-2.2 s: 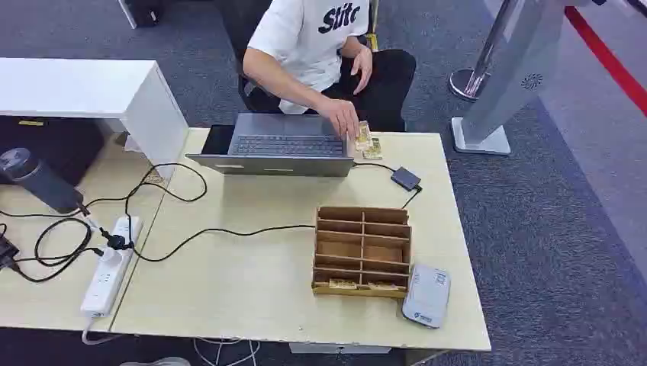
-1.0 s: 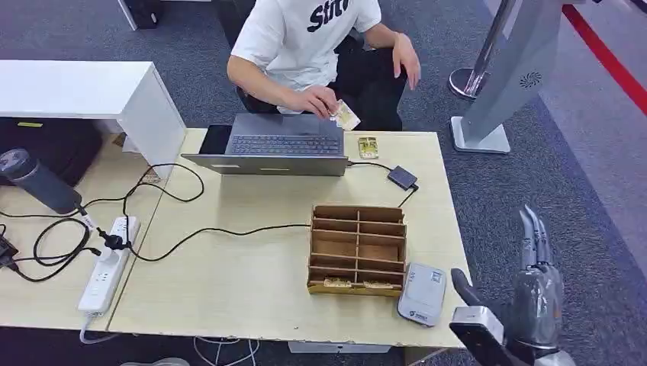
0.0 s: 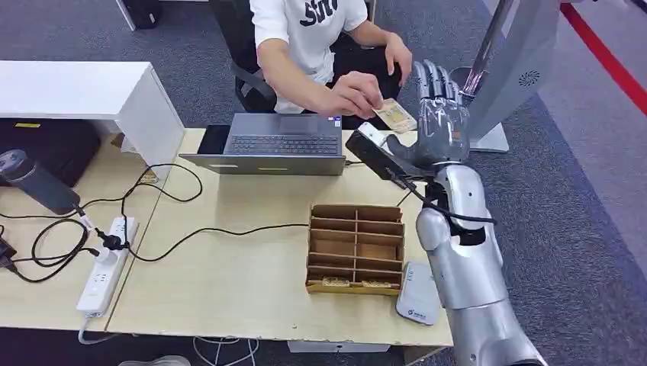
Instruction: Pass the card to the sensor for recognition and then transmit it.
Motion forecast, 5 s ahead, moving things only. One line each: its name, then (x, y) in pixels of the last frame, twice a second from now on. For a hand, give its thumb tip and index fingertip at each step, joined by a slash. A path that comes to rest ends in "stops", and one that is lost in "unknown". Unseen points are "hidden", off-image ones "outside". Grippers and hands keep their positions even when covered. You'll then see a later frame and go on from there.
gold printed card: (394, 115) (393, 113) (383, 127) (375, 172) (426, 246) (432, 263) (438, 280) (428, 273) (378, 190) hidden hidden
robot hand: (390, 139)/(418, 65) (388, 126)/(400, 91) (378, 132)/(382, 120) (371, 175)/(375, 163) (424, 247)/(427, 235) (429, 263)/(432, 252) (435, 280)/(437, 269) (425, 273)/(428, 261) (374, 192)/(377, 177) (327, 137)/(326, 124) (321, 162)/(321, 105)
human hand on the left: (372, 107)/(381, 106) (372, 112)/(381, 110) (366, 111)/(374, 110) (354, 107)/(364, 110) (361, 131)/(369, 136) (361, 133)/(370, 139) (362, 135)/(370, 142) (364, 122)/(376, 123) (363, 135)/(349, 148) (320, 124)/(311, 136) (348, 129)/(355, 136)

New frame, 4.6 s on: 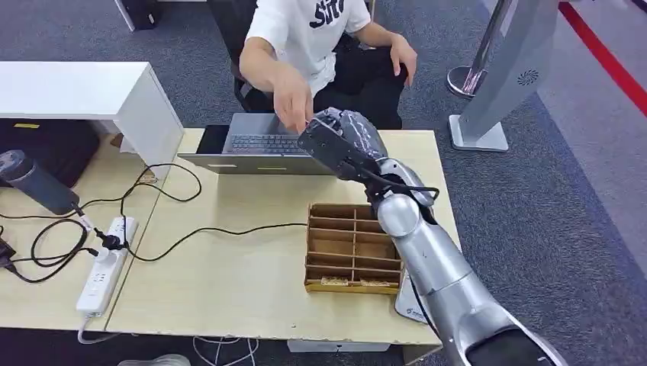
robot hand: (318, 128)/(316, 116) (321, 170)/(322, 102) (348, 282)/(364, 206) (365, 295)/(373, 225) (373, 293)/(379, 230) (371, 294)/(379, 233) (369, 295)/(378, 237) (369, 299)/(378, 242) (367, 302)/(376, 245) (374, 298)/(378, 262) (382, 291)/(382, 276)
human hand on the left: (309, 120)/(303, 131) (358, 131)/(368, 138) (289, 91)/(283, 97) (303, 86)/(302, 94) (302, 90)/(302, 98) (320, 90)/(318, 99) (337, 90)/(334, 99) (330, 88)/(326, 96) (332, 93)/(328, 102) (332, 97)/(328, 105) (331, 100)/(327, 107)
human hand on the right: (396, 74)/(408, 85) (393, 67)/(405, 78) (383, 52)/(389, 61) (309, 61)/(314, 72) (302, 78)/(303, 88) (320, 80)/(320, 88) (338, 82)/(337, 89) (332, 79)/(332, 87) (334, 82)/(332, 90) (336, 84)/(334, 94) (336, 86)/(336, 96)

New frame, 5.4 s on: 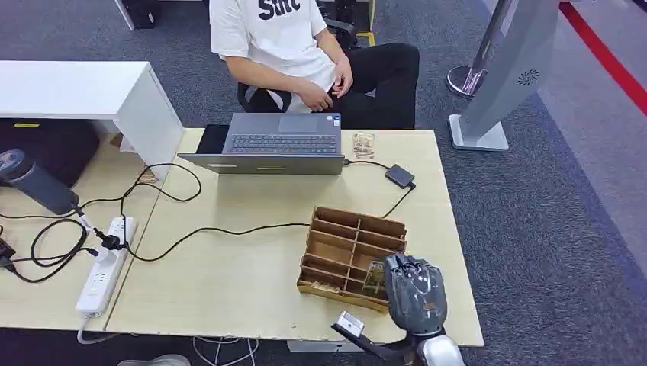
gold printed card: (377, 278) (376, 217) (350, 138) (341, 130) (340, 130) (360, 145) hidden hidden hidden (368, 127) hidden
robot hand: (385, 283)/(387, 266) (388, 222)/(390, 204) (363, 136)/(362, 113) (350, 130)/(347, 109) (341, 133)/(342, 103) (389, 162)/(398, 95) (586, 217)/(540, 182) outside outside outside outside
human hand on the left: (331, 100)/(327, 107) (322, 92)/(321, 102) (296, 83)/(302, 102) (313, 107)/(319, 127) (334, 124)/(341, 143) (366, 133)/(372, 145) (383, 148)/(393, 161) (378, 138)/(387, 150) (372, 128)/(381, 139) (369, 134)/(376, 144) (377, 201)/(376, 217)
human hand on the right: (336, 87)/(337, 96) (335, 88)/(337, 98) (335, 89)/(339, 99) (334, 90)/(338, 100) (331, 92)/(334, 100) (320, 91)/(321, 100) (326, 88)/(327, 97) (332, 90)/(335, 98) (339, 92)/(343, 99) (344, 93)/(349, 100) outside

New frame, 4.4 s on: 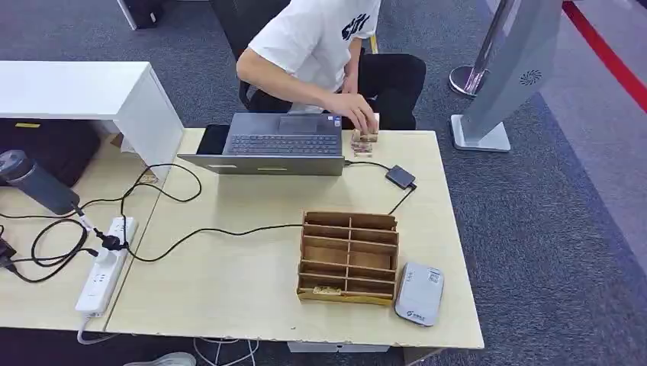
gold printed card: (368, 127) hidden hidden hidden hidden (378, 296) stops
human hand on the left: (368, 120)/(376, 129) (375, 188)/(376, 203) (383, 255)/(376, 276) (355, 263)/(341, 284) (274, 181)/(254, 194) (224, 130)/(204, 136) (221, 123)/(210, 125) (223, 123)/(212, 127) (234, 109)/(224, 118) (245, 94)/(235, 109) (253, 81)/(243, 100)
human hand on the right: (344, 93)/(349, 100) outside outside outside outside (322, 83)/(322, 94) (314, 79)/(314, 89) (315, 79)/(315, 88) (328, 67)/(329, 76) (340, 55)/(342, 64) (351, 50)/(356, 58)

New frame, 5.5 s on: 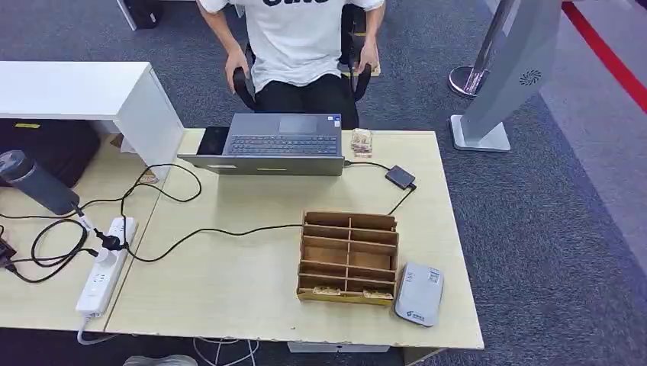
human hand on the left: (249, 78)/(235, 93) (242, 92)/(231, 99) (240, 100)/(230, 106) (240, 105)/(230, 113) (232, 115)/(220, 125) (219, 128)/(202, 139) (214, 128)/(198, 142) (212, 128)/(198, 142) (213, 132)/(197, 142) (206, 132)/(194, 142) (204, 134)/(195, 142)
human hand on the right: (359, 71)/(372, 75) (343, 79)/(353, 89) (330, 89)/(338, 100) (319, 99)/(325, 109) (311, 104)/(317, 114) (306, 106)/(312, 114) stops

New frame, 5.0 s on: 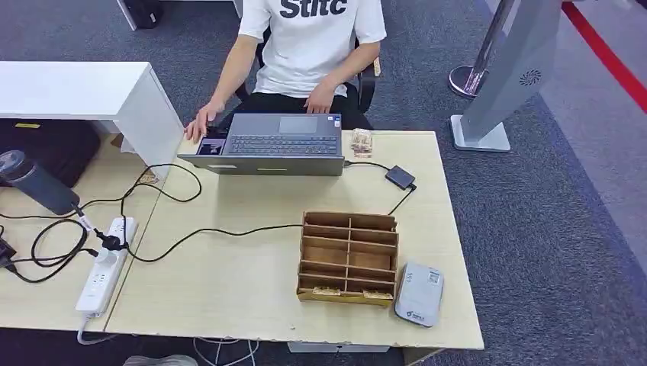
human hand on the left: (204, 134)/(195, 142) (210, 120)/(196, 141) (212, 121)/(204, 126) (214, 121)/(205, 126) (215, 120)/(206, 125) (215, 119)/(201, 130) (255, 105)/(248, 113) (283, 102)/(278, 110) (280, 106)/(273, 113) (276, 108)/(266, 114) (273, 110)/(261, 114)
human hand on the right: (305, 104)/(310, 114) (305, 104)/(310, 114) (305, 104)/(310, 114) (305, 104)/(310, 114) (305, 104)/(310, 114) (305, 104)/(310, 114) (304, 104)/(309, 114) (303, 103)/(307, 113) (299, 99)/(304, 113) (292, 93)/(301, 113) (287, 89)/(298, 113)

